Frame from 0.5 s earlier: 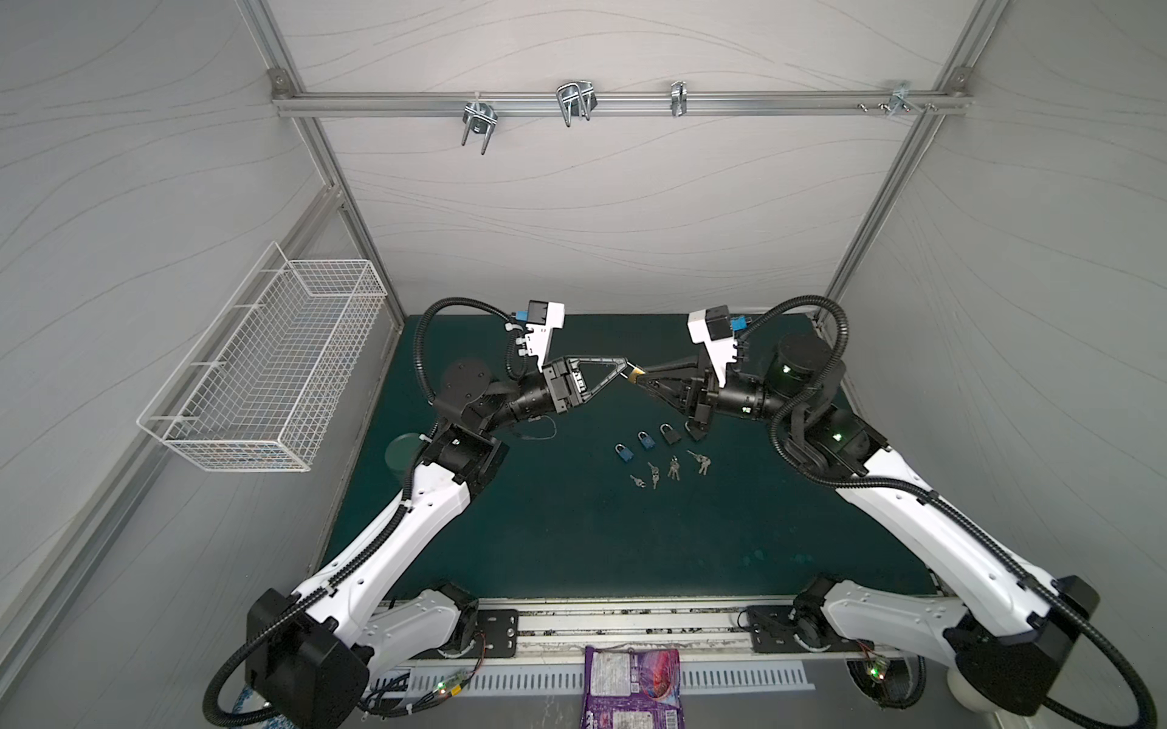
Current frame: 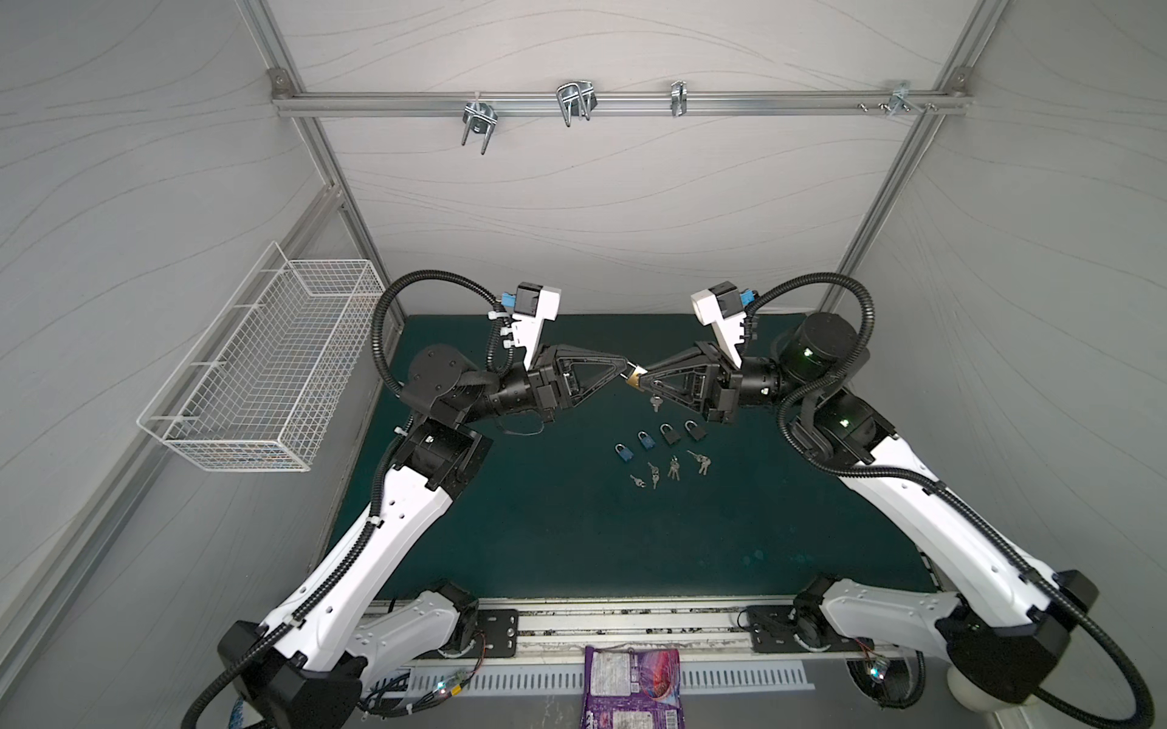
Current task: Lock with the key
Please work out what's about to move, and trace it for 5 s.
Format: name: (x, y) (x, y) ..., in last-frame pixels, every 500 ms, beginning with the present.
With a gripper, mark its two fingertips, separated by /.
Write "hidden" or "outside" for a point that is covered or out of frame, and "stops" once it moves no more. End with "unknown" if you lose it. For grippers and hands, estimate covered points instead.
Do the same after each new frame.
brass padlock: (634, 375) (627, 372) (620, 368) (613, 364) (613, 372) (613, 373) (614, 373) (611, 370) (594, 365) (552, 433) (543, 459)
silver keys on a ring: (653, 397) (645, 389) (637, 382) (629, 374) (630, 391) (626, 390) (627, 390) (631, 402) (638, 432) (621, 492) (611, 498)
left gripper: (629, 361)/(627, 368) (621, 358)/(619, 365) (613, 355)/(611, 362) (605, 352)/(604, 359) (606, 360)/(604, 366) (605, 360)/(604, 367) (606, 361)/(604, 367) (603, 357)/(601, 363) (588, 354)/(586, 360) (547, 422)/(545, 431) (539, 449)/(538, 457)
right gripper: (644, 374)/(640, 383) (649, 376)/(644, 391) (653, 378)/(649, 400) (658, 381)/(653, 408) (645, 376)/(639, 399) (632, 378)/(628, 393) (633, 383)/(627, 393) (637, 397)/(633, 404) (642, 425)/(641, 432) (623, 483)/(621, 490) (608, 490)/(611, 497)

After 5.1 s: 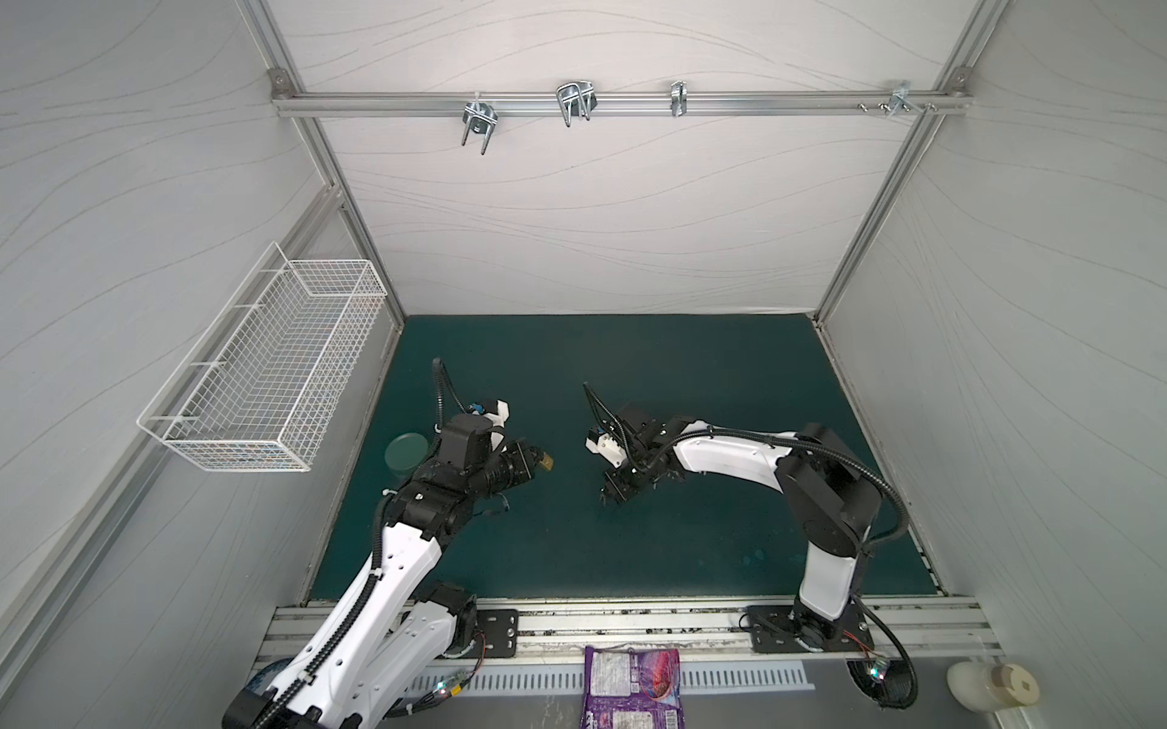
brass padlock: (543, 461) (560, 455) (583, 449) (628, 447) (631, 447) (635, 447) hidden hidden hidden hidden hidden
left gripper: (540, 452)/(538, 459) (554, 445)/(552, 452) (577, 438)/(575, 445) (622, 434)/(621, 441) (626, 435)/(624, 442) (629, 435)/(628, 443) (598, 423)/(594, 438) (542, 427)/(543, 452) (528, 438)/(530, 467) (528, 438)/(529, 468) (524, 426)/(528, 459)
right gripper: (605, 488)/(609, 496) (620, 479)/(626, 490) (633, 469)/(640, 483) (640, 458)/(638, 476) (637, 451)/(635, 467) (635, 444)/(632, 457) (626, 444)/(625, 454) (610, 447)/(613, 454) (597, 455)/(602, 463) (593, 456)/(601, 468) (611, 428)/(623, 445)

